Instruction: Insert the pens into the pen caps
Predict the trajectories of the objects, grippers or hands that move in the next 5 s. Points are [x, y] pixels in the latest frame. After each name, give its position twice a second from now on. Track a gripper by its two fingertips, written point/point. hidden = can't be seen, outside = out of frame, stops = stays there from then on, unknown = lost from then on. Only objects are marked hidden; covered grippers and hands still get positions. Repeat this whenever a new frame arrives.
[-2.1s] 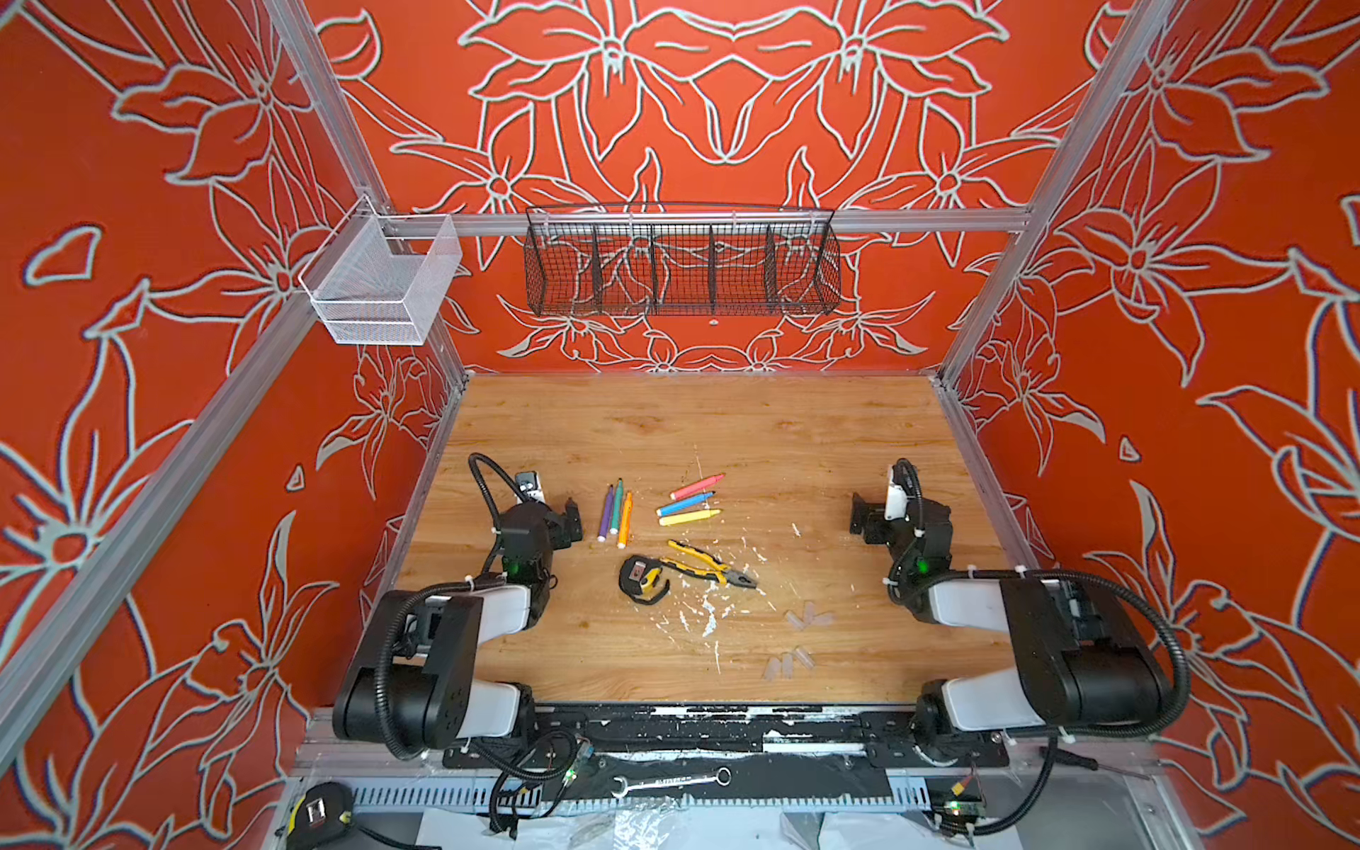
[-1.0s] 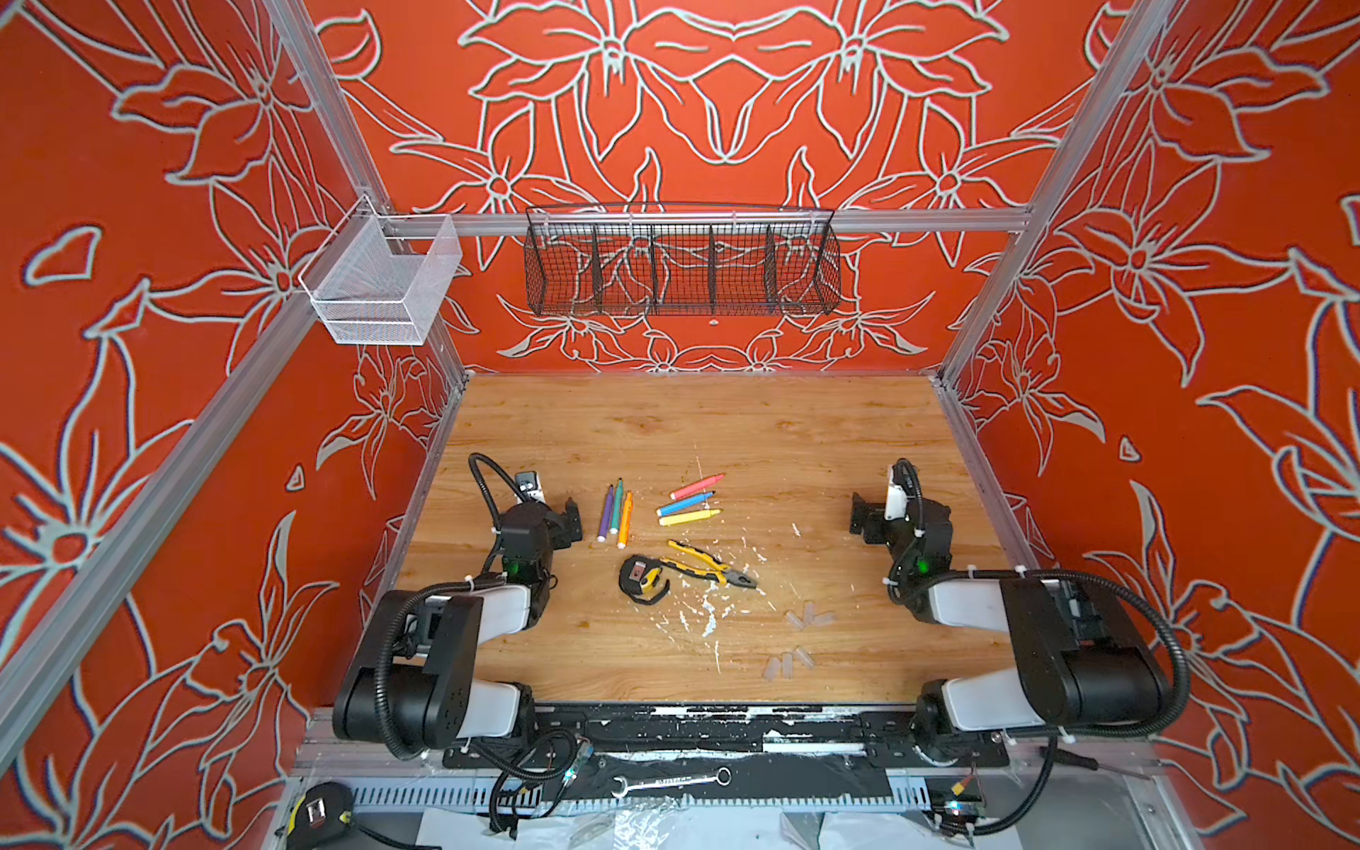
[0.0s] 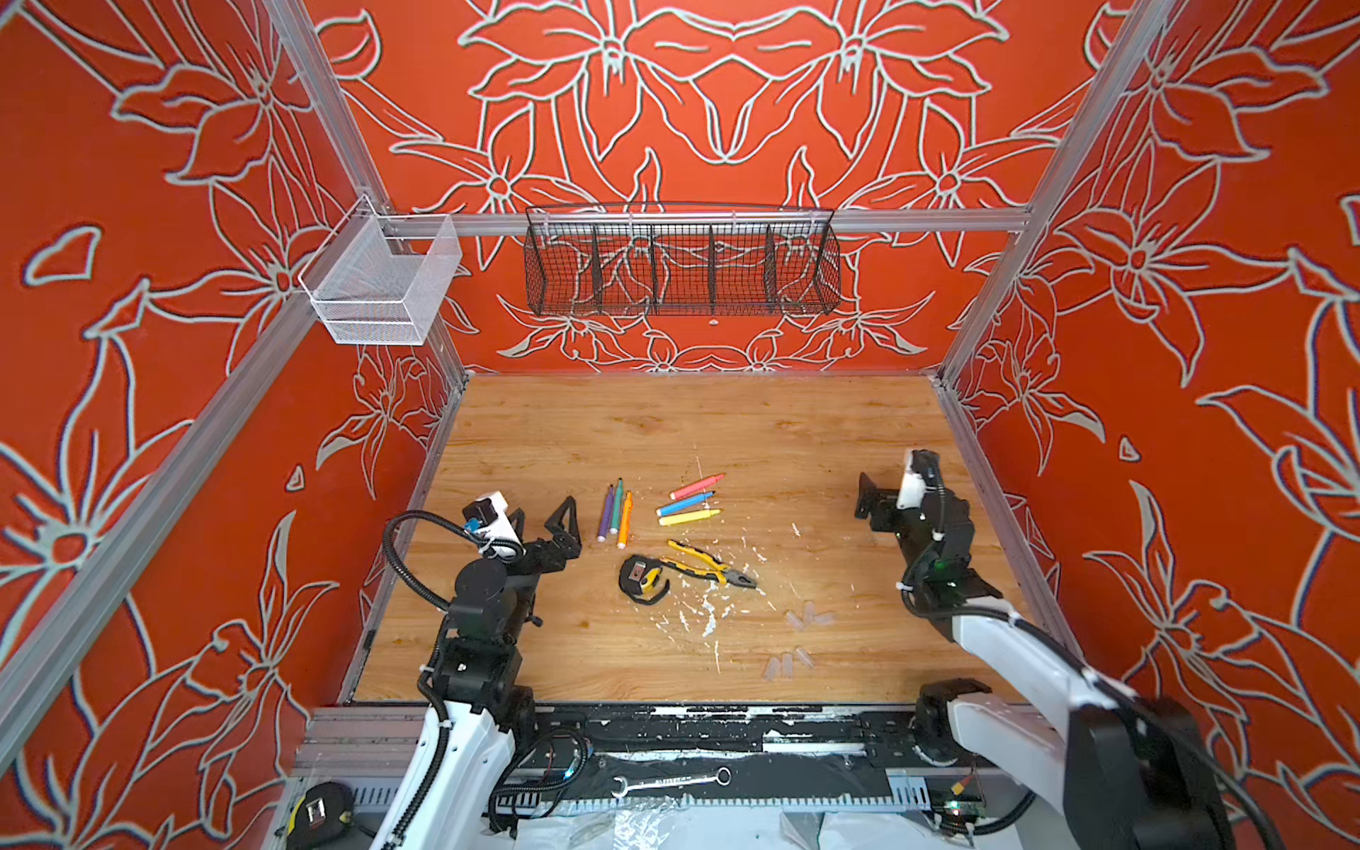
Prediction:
orange pen: [625, 518] [625, 518] [625, 518] [625, 518] hidden [625, 518] [625, 518] hidden [637, 482] [654, 492] [682, 499]
robot's left gripper: [525, 511]/[572, 500] [553, 523]/[594, 512] [587, 531]/[622, 525] [612, 526]/[636, 526] [620, 520]/[636, 521] [622, 521]/[633, 522] [621, 526]/[629, 526] [623, 518]/[628, 518] [626, 501]/[630, 500] [649, 511]/[653, 512] [673, 517]/[677, 519]
robot's right gripper: [864, 476]/[919, 479] [854, 482]/[896, 480] [829, 510]/[862, 518] [828, 502]/[863, 509] [827, 501]/[862, 508] [826, 501]/[861, 507] [826, 503]/[860, 509] [830, 487]/[863, 500] [826, 464]/[841, 482] [792, 483]/[815, 490] [748, 503]/[766, 505]

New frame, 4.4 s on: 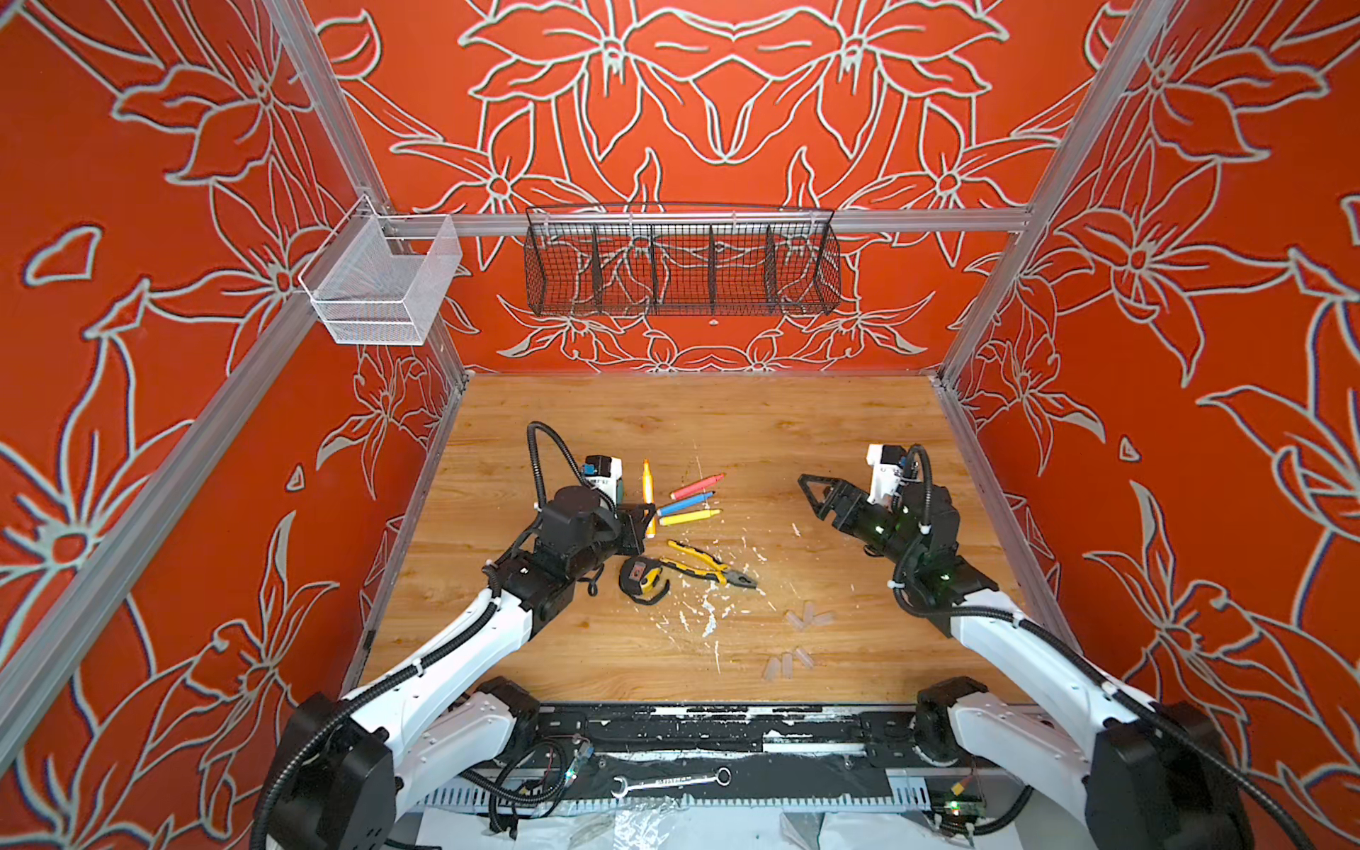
orange pen: [648, 491] [676, 497] [704, 504] [723, 510] [729, 517] [733, 521] [733, 523] [719, 518] [690, 507] [666, 502] [659, 503]
robot's left gripper: [648, 509]/[652, 509] [666, 517]/[670, 518] [689, 520]/[693, 521] [716, 526]/[720, 528] [725, 539]/[728, 542] [728, 533]/[732, 536] [726, 533]/[741, 544] [728, 537]/[733, 541] [676, 512]/[683, 514] [666, 511]/[673, 513] [661, 514]/[668, 516]
robot's right gripper: [800, 479]/[823, 490] [754, 500]/[772, 503] [740, 499]/[751, 500] [719, 511]/[728, 509] [717, 513]/[721, 512] [728, 510]/[732, 510] [720, 516]/[724, 514] [716, 515]/[719, 514] [731, 512]/[754, 511] [759, 567]/[791, 561] [784, 675]/[813, 661]

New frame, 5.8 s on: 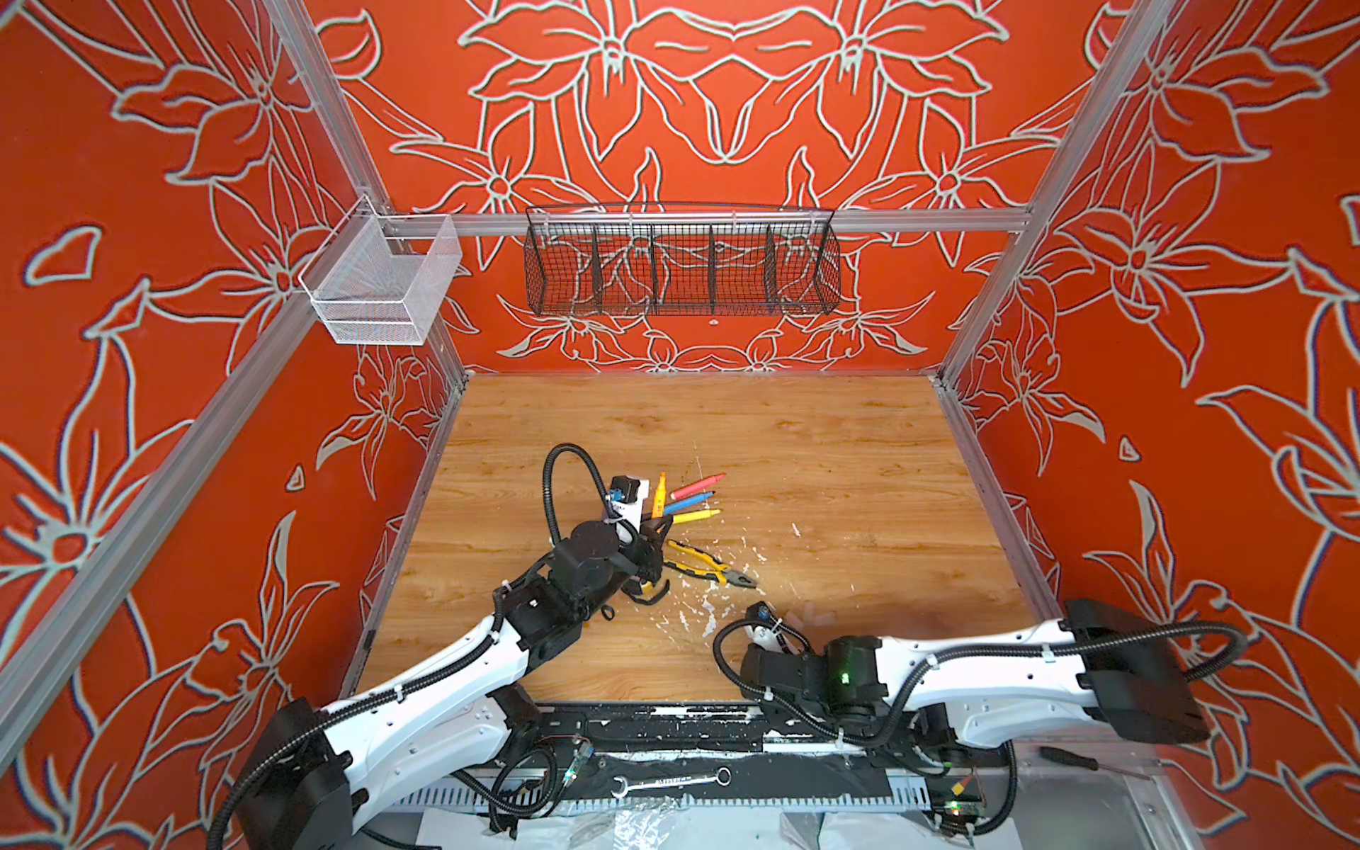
orange pen: [659, 506] [660, 506] [661, 506] [661, 506] [663, 506] [676, 514] [687, 522] [690, 521] [708, 531] stops
clear pen cap: hidden hidden hidden hidden hidden hidden [749, 451] [723, 458] [751, 474] [743, 485] [733, 490]
robot's left gripper: [662, 515]/[669, 517] [663, 515]/[670, 518] [663, 515]/[670, 518] [664, 515]/[670, 518] [665, 516]/[672, 519] [680, 522]/[686, 526] [695, 532]/[701, 536] [697, 531]/[703, 535] [715, 546]/[720, 550] stops
robot's right gripper: [754, 689]/[777, 676] [756, 675]/[781, 663] [750, 671]/[767, 661] [759, 666]/[773, 658] [757, 657]/[765, 652] [763, 521]/[770, 522] [745, 414]/[749, 416] [713, 430]/[717, 431] [761, 470]/[763, 470] [743, 475]/[746, 475] [729, 483]/[732, 482]

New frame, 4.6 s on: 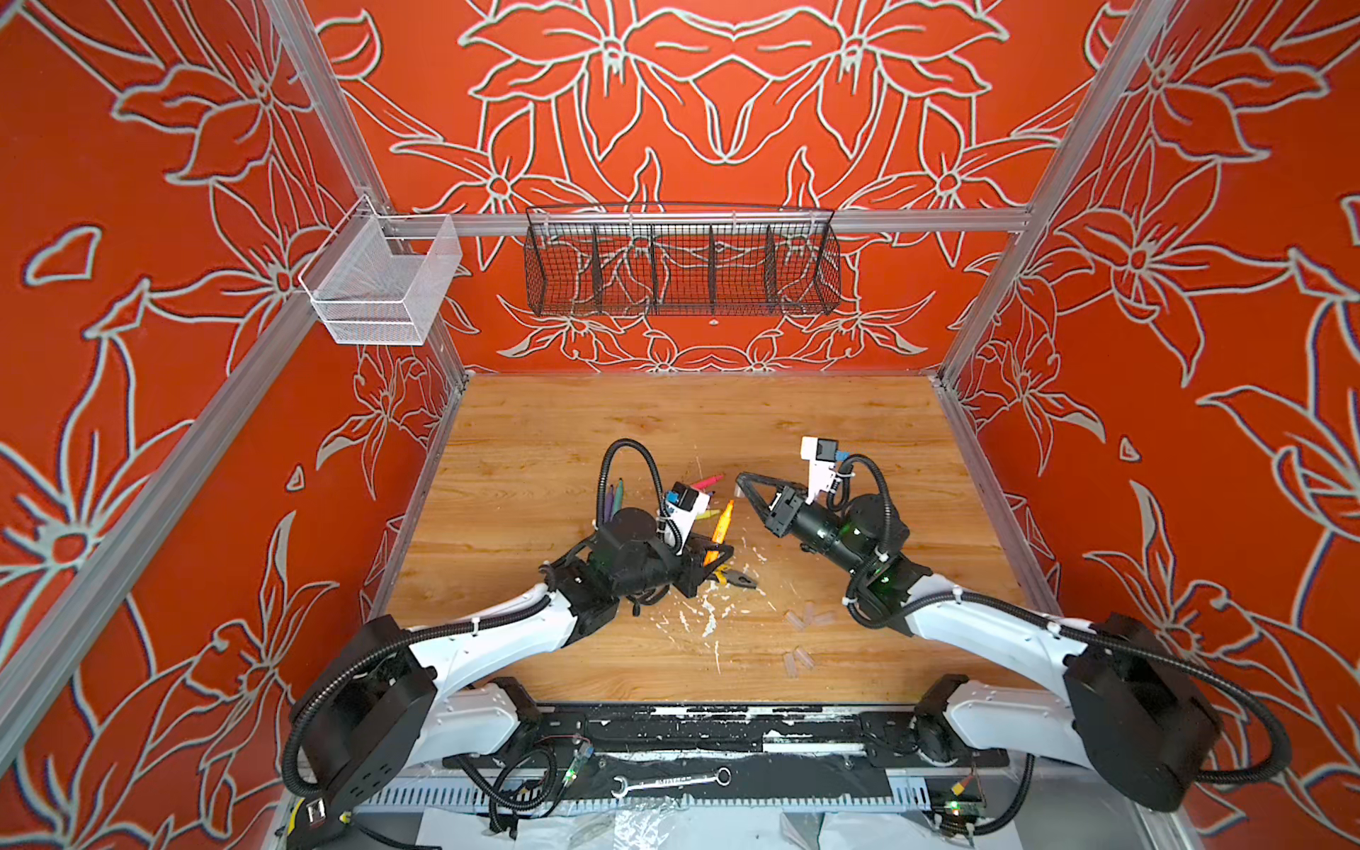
clear pen cap: [739, 487] [731, 491] [720, 495] [711, 501] [707, 505] [709, 504] [722, 511] [731, 517] stops
robot's right gripper: [738, 478]/[740, 478] [727, 484]/[730, 484] [715, 489]/[717, 488] [710, 504]/[712, 502] [697, 522]/[704, 512] [711, 517]/[721, 503] [721, 512]/[734, 503] [725, 508]/[738, 500] stops

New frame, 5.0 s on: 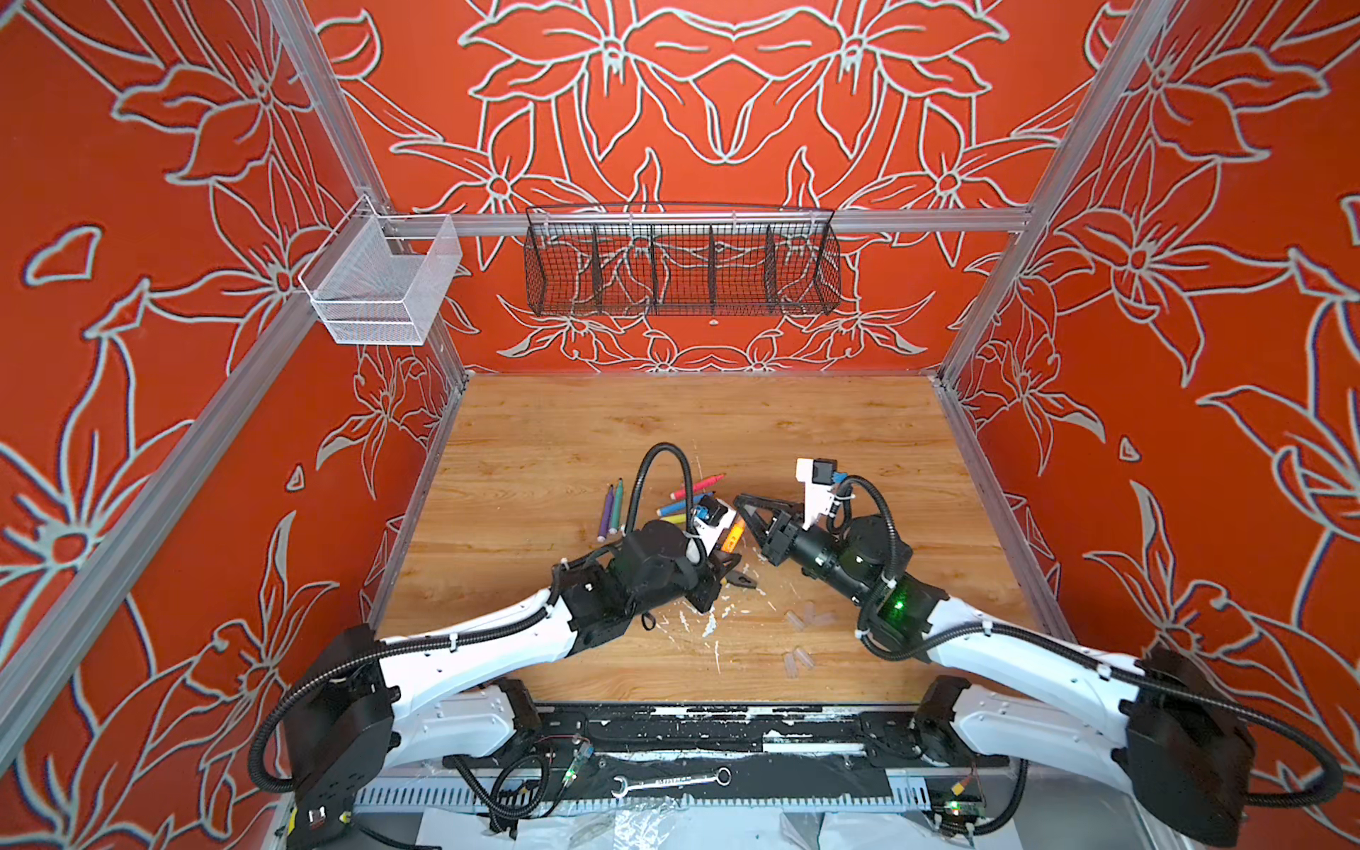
orange pen: [729, 542] [725, 540] [712, 536] [700, 525] [700, 514] [683, 488] [708, 501] [760, 502] hidden hidden hidden
clear pen cap: [742, 514] [735, 514] [721, 509] [711, 499] [713, 487] [690, 460] [718, 475] [767, 484] hidden hidden hidden
robot's left gripper: [730, 547]/[736, 552] [727, 550]/[733, 555] [713, 545]/[719, 549] [699, 529]/[705, 534] [701, 505]/[707, 511] [692, 504]/[698, 509] [705, 515]/[711, 518] [751, 521]/[758, 525] [768, 531]/[774, 535] [771, 523]/[778, 526] [770, 514]/[785, 522]
robot's right gripper: [734, 503]/[738, 501] [724, 503]/[729, 501] [712, 508]/[716, 504] [696, 498]/[700, 495] [704, 480]/[708, 477] [710, 516]/[723, 506] [794, 512]/[839, 500] [868, 513]/[914, 523] [859, 512]/[901, 521] stops

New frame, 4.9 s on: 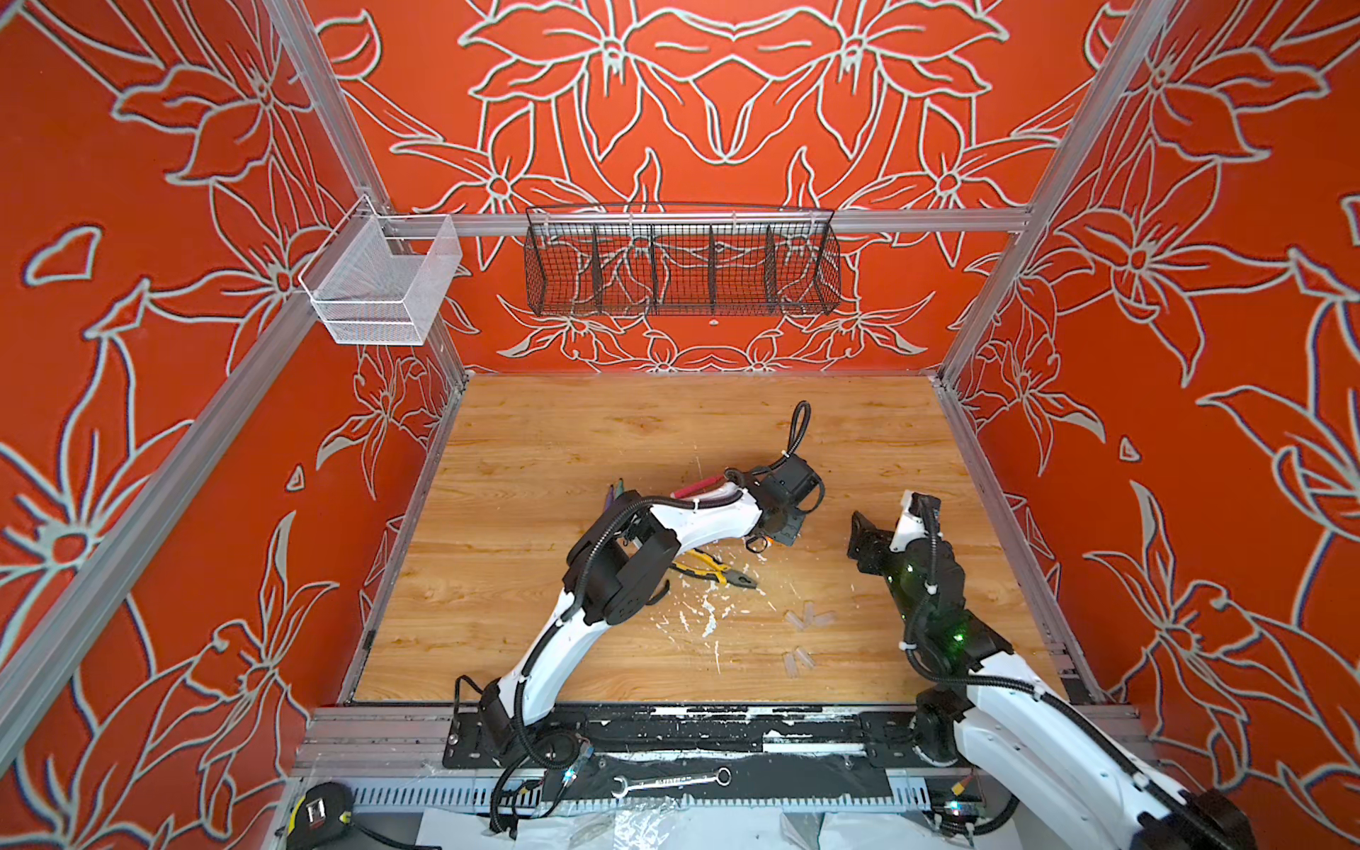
yellow pen: hidden hidden hidden hidden hidden hidden hidden hidden [697, 506] [720, 497] [731, 474]
robot's left gripper: [773, 517]/[783, 521] [737, 497]/[775, 518] [655, 504]/[697, 521] [662, 511]/[699, 527] [674, 514]/[701, 526] [680, 522]/[701, 531] [687, 528]/[700, 534] [694, 529]/[699, 531] [684, 526]/[689, 528] [713, 513]/[718, 515] [722, 483]/[728, 487]
robot's right gripper: [856, 513]/[897, 521] [856, 514]/[897, 521] [853, 516]/[894, 522] [852, 516]/[893, 522] [852, 516]/[893, 522] [852, 516]/[892, 522] [851, 517]/[891, 523] [851, 518]/[891, 524] [852, 518]/[891, 525] [856, 520]/[892, 529] [772, 486]/[796, 489]

